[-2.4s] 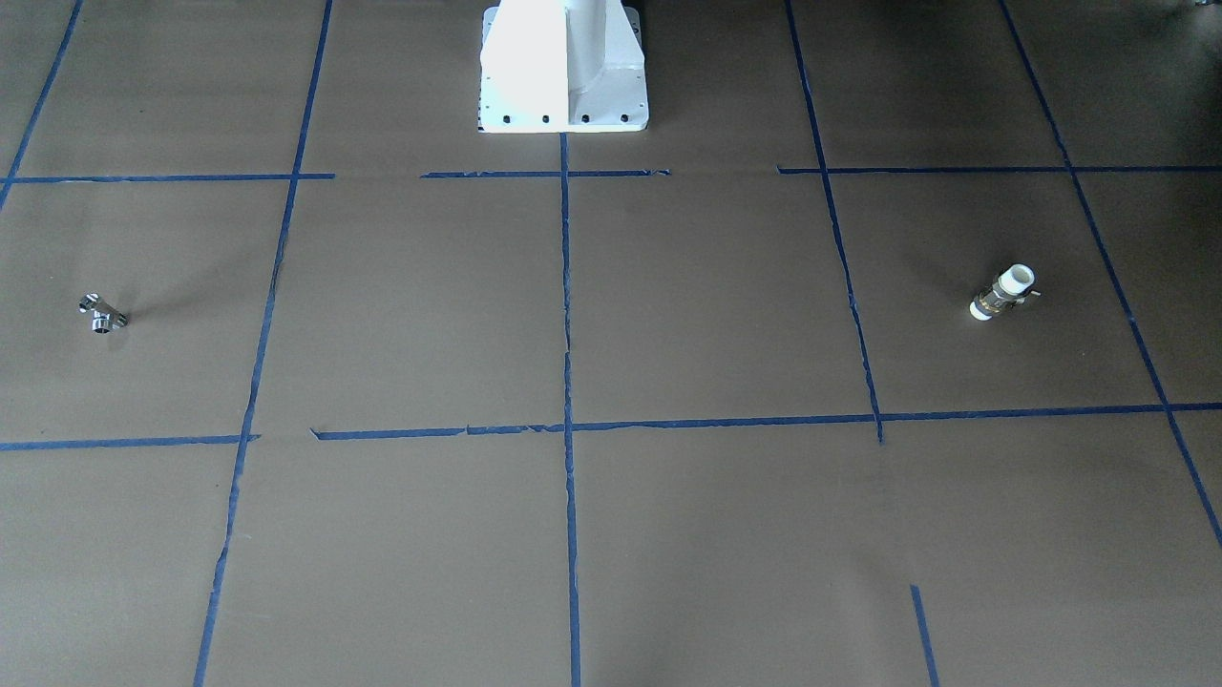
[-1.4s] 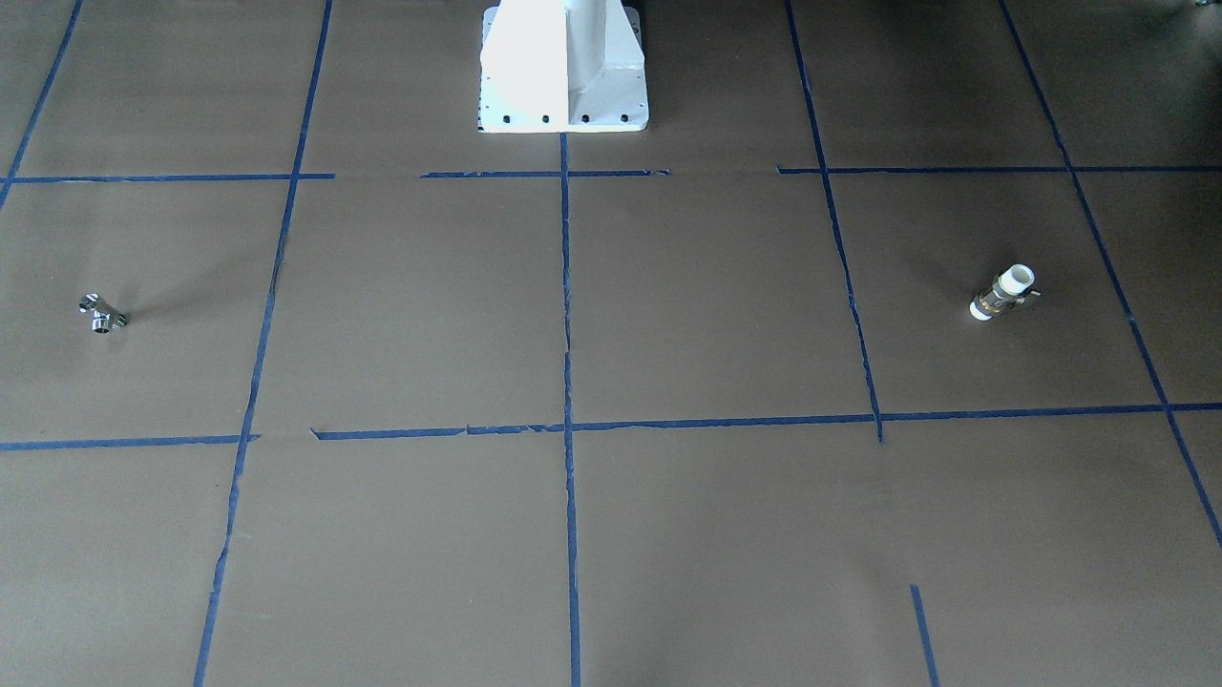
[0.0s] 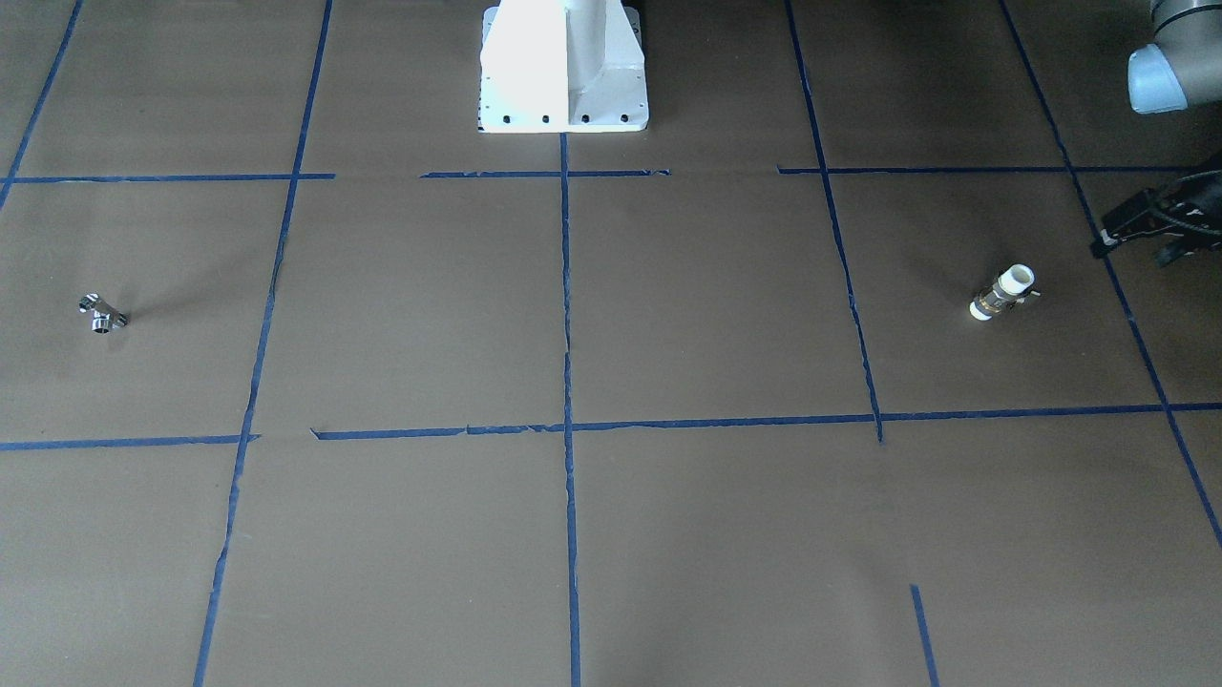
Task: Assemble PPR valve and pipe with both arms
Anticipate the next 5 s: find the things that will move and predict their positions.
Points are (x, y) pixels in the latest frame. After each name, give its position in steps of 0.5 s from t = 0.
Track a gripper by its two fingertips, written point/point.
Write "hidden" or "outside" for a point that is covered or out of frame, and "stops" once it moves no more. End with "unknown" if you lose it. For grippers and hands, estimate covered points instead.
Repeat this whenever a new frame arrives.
white PPR valve with brass body: (1002, 292) (1002, 292) (1002, 292) (1002, 292) (1003, 293) (1004, 294) (988, 292) (954, 289) (782, 277) (612, 265) (590, 267)
robot's left gripper: (1159, 259)/(1100, 251) (1049, 272)/(994, 271) (1041, 279)/(984, 279) (1042, 282)/(988, 284) (1041, 282)/(988, 283) (1025, 285)/(997, 286) (1025, 283)/(998, 283) (982, 279)/(954, 277) (785, 269)/(753, 264) (626, 257)/(595, 253) (585, 253)/(554, 249)

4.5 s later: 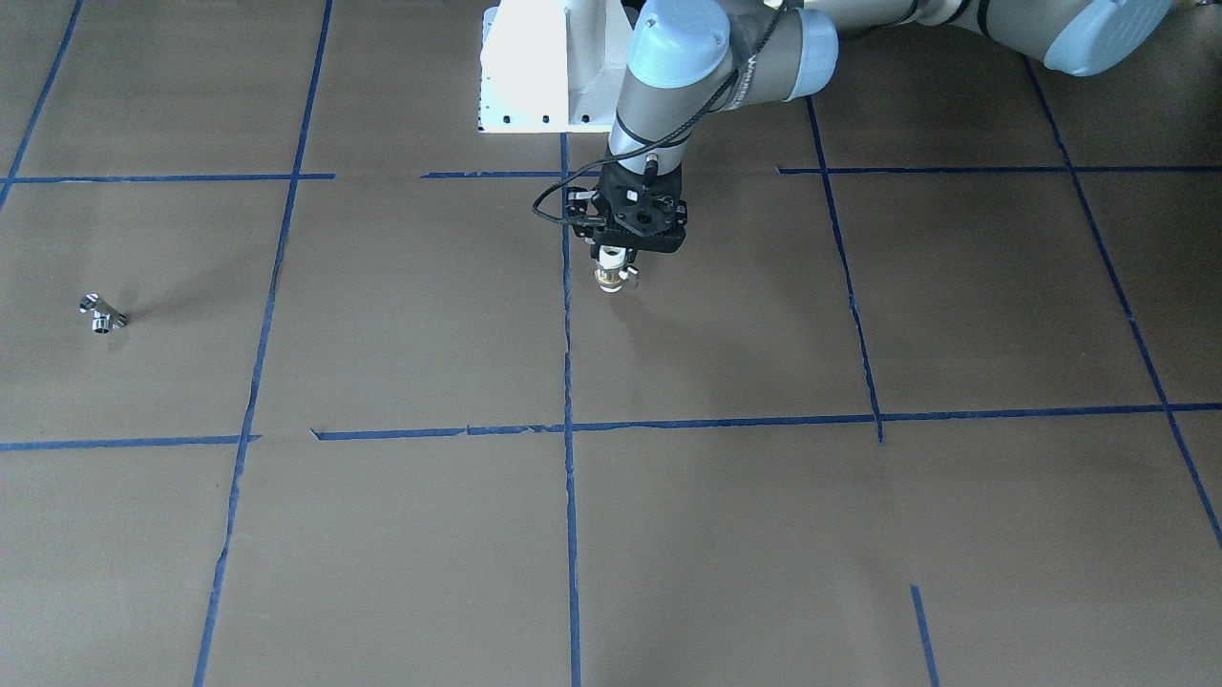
white PPR valve with brass body: (613, 265) (590, 267) (567, 268) stops
robot's left gripper: (627, 257)/(596, 253) (586, 253)/(555, 248) (574, 261)/(543, 256) (573, 269)/(542, 264) (575, 272)/(545, 266) (575, 271)/(545, 265) (581, 271)/(539, 262) (584, 261)/(529, 249) (626, 243)/(568, 228) (649, 241)/(591, 225) (653, 240)/(596, 225)
robot's right gripper: outside outside outside outside outside outside outside outside (42, 248)/outside (121, 288)/(51, 301) (138, 297)/(70, 307)

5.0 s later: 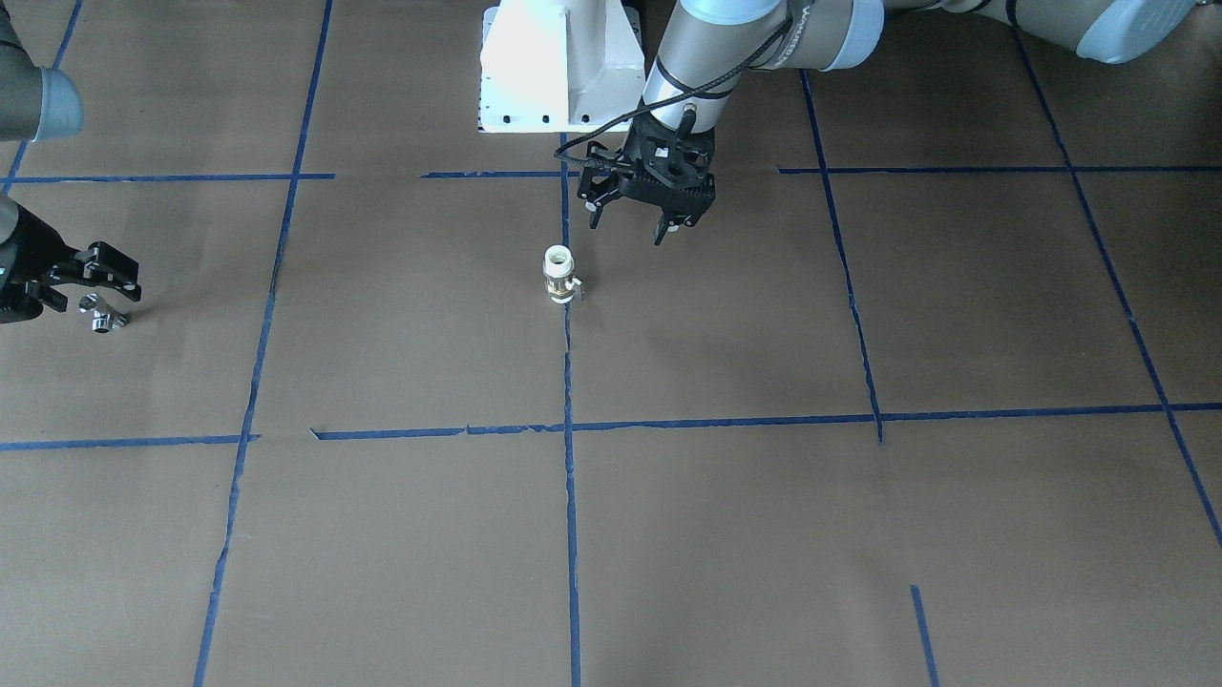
small chrome pipe fitting: (103, 313) (103, 313) (103, 313) (175, 298) (336, 266) (508, 233) (542, 232) (547, 237) (552, 243) stops
robot's left gripper: (653, 240)/(596, 225) (655, 235)/(597, 219) (659, 232)/(601, 216) (667, 224)/(608, 207) (697, 216)/(638, 199) (708, 214)/(649, 198) stops
robot's right gripper: (139, 297)/(70, 307) (145, 305)/(83, 314) (130, 308)/(97, 313) (188, 298)/(167, 300) (394, 249)/(375, 249) (547, 226)/(526, 225) (571, 239)/(550, 237) stops

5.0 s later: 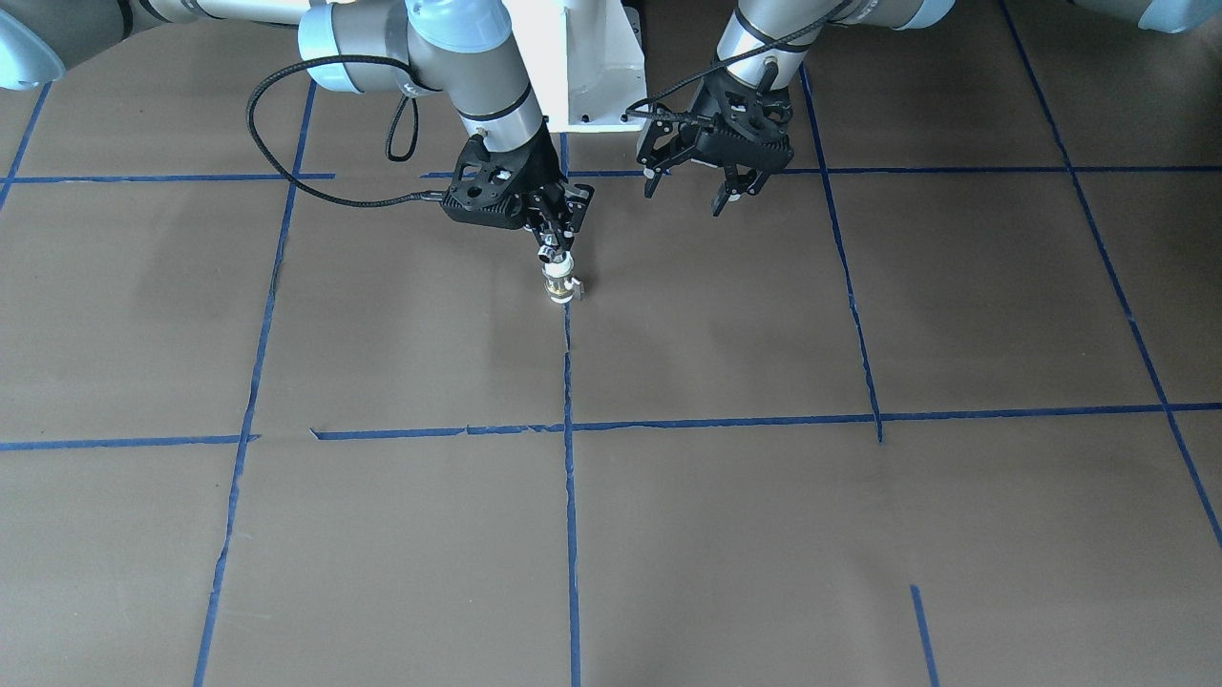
robot's left gripper: (711, 211)/(650, 195) (711, 211)/(650, 194) (717, 211)/(656, 194) (789, 216)/(730, 203) (932, 230)/(870, 215) (1071, 224)/(1006, 202) (1201, 240)/(1133, 210) outside/(1173, 206) outside/(1207, 193) outside/(1220, 177) outside
robot's right gripper: (570, 244)/(550, 241) (578, 248)/(541, 243) (588, 240)/(525, 232) (470, 209)/(408, 203) (241, 217)/(170, 212) (8, 213)/outside outside outside outside outside outside

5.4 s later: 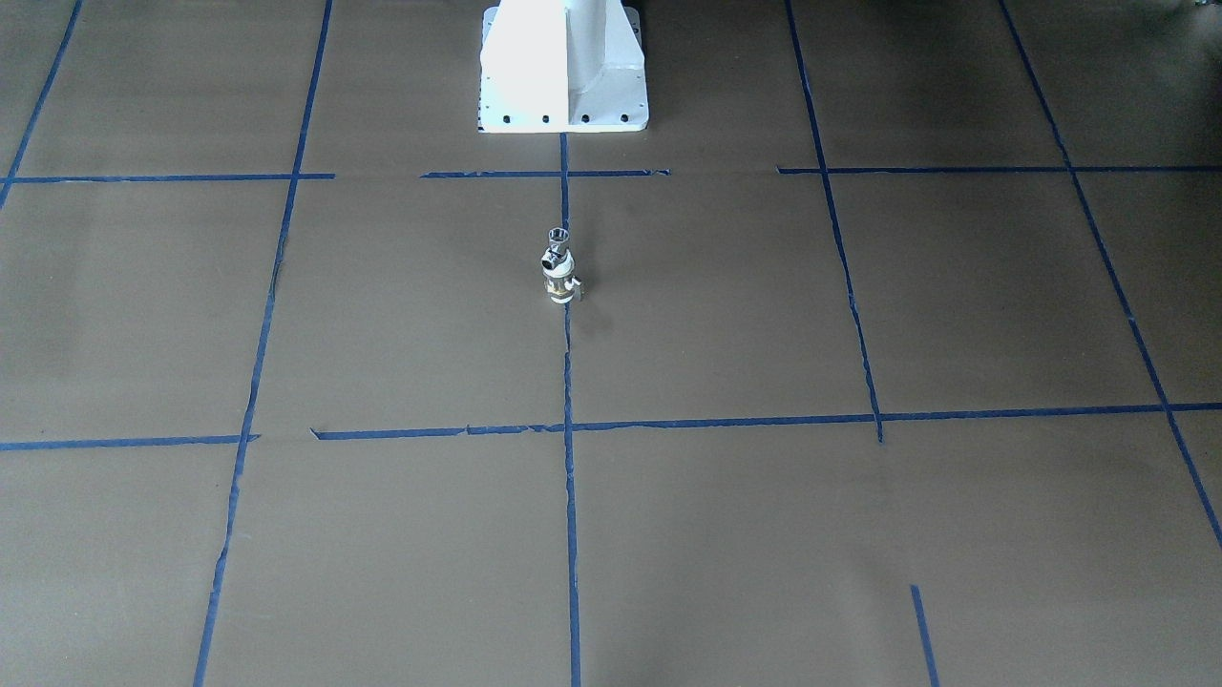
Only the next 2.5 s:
robot's left gripper: outside outside outside outside outside/(1217, 185) outside/(1209, 183)

